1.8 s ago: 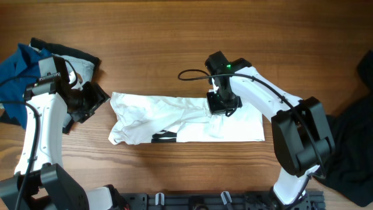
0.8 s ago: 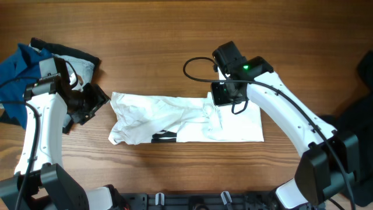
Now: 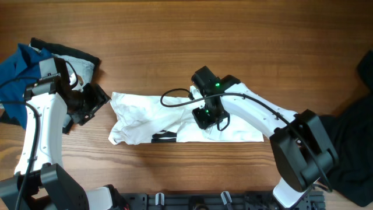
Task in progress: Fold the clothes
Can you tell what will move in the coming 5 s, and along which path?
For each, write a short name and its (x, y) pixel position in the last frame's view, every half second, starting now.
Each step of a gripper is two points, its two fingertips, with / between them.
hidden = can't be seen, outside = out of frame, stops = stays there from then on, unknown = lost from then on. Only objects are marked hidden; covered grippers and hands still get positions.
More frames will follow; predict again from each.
white T-shirt with black lettering: (185, 119) (185, 119) (171, 119) (177, 118) (187, 119) (189, 120) (189, 120) (207, 115) (212, 114) stops
robot's left gripper: (94, 114)/(110, 99) (117, 122)/(136, 113) (129, 121)/(131, 120) (139, 97)/(139, 97) (209, 111)/(211, 111) (167, 89)/(176, 86) (150, 102)/(161, 97) (165, 110)/(177, 108) (176, 102)/(188, 101) (179, 107)/(191, 106) (180, 108)/(192, 107)
robot's right gripper: (202, 124)/(207, 122) (218, 92)/(236, 92) (242, 90)/(261, 93) (252, 90)/(270, 93) (251, 92)/(268, 94) (230, 92)/(246, 92) (202, 108)/(212, 104) (236, 101)/(250, 101) (224, 111)/(237, 110) (256, 126)/(256, 127) (251, 110)/(266, 115)

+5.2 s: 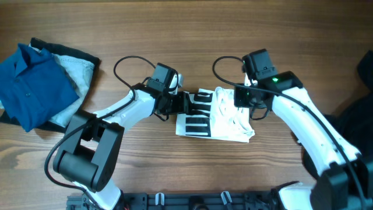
robot's right gripper: (237, 98)/(248, 100) (234, 95)/(235, 95) (265, 95)/(265, 95) (247, 111)/(258, 113) (263, 119)/(264, 119) (245, 118)/(254, 121) (245, 122)/(252, 124) (246, 126)/(246, 126) (261, 121)/(268, 124) (238, 109)/(244, 110) (222, 118)/(228, 118)

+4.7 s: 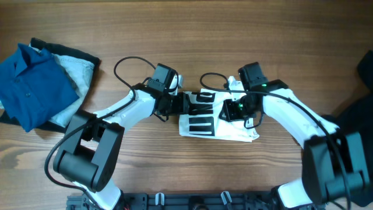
white T-shirt with black lettering: (218, 114) (220, 114) (223, 113) (233, 116) (237, 116) (239, 115) (238, 108) (236, 104) (234, 102) (233, 101) (204, 86)
robot's left gripper: (179, 109)/(191, 108) (179, 109)/(191, 108) (180, 109)/(192, 108) (184, 89)/(196, 89) (199, 87)/(210, 89) (200, 108)/(211, 109) (197, 118)/(204, 118) (197, 105)/(204, 105) (200, 78)/(217, 80) (225, 88)/(231, 89) (201, 66)/(201, 66)
robot's right gripper: (222, 116)/(228, 116) (224, 124)/(226, 124) (241, 121)/(242, 121) (259, 122)/(260, 122) (263, 118)/(268, 121) (264, 115)/(269, 118) (256, 103)/(262, 105) (240, 92)/(248, 93) (265, 74)/(287, 78) (266, 81)/(289, 86) (266, 83)/(289, 87)

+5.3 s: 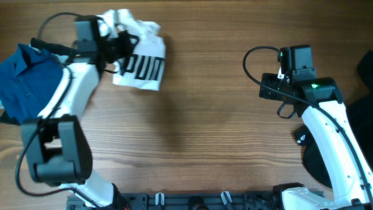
white T-shirt with black lettering: (138, 54) (77, 64) (45, 70) (46, 71) (46, 71) (43, 73) (40, 72) stops
robot's left gripper: (136, 39)/(136, 39) (53, 48)/(53, 48) (11, 62)/(13, 61) outside/(4, 58) (7, 59)/(15, 50) (6, 80)/(13, 66) (5, 47)/(26, 31) (134, 61)/(161, 59) (110, 81)/(142, 80) (119, 108)/(151, 113) (119, 111)/(150, 114)
robot's right gripper: (266, 84)/(289, 89) (266, 85)/(289, 90) (266, 85)/(289, 90) (266, 86)/(289, 90) (265, 87)/(287, 92) (263, 87)/(288, 93) (252, 79)/(281, 86) (250, 77)/(278, 83) (257, 80)/(287, 88) (259, 111)/(288, 118) (258, 111)/(286, 118)

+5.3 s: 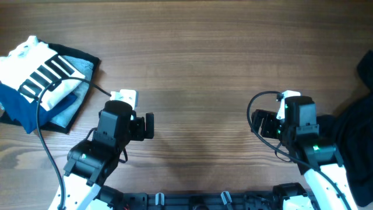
robot's left gripper: (120, 112)/(151, 115) (122, 113)/(152, 116) (122, 113)/(152, 117) (122, 113)/(152, 117) (122, 114)/(152, 117) (122, 113)/(152, 116) (100, 114)/(132, 112) (104, 106)/(135, 109) (103, 110)/(135, 115) stops
robot's right gripper: (255, 114)/(283, 121) (261, 110)/(290, 117) (260, 105)/(288, 103) (256, 107)/(286, 101) (250, 111)/(280, 104) stops

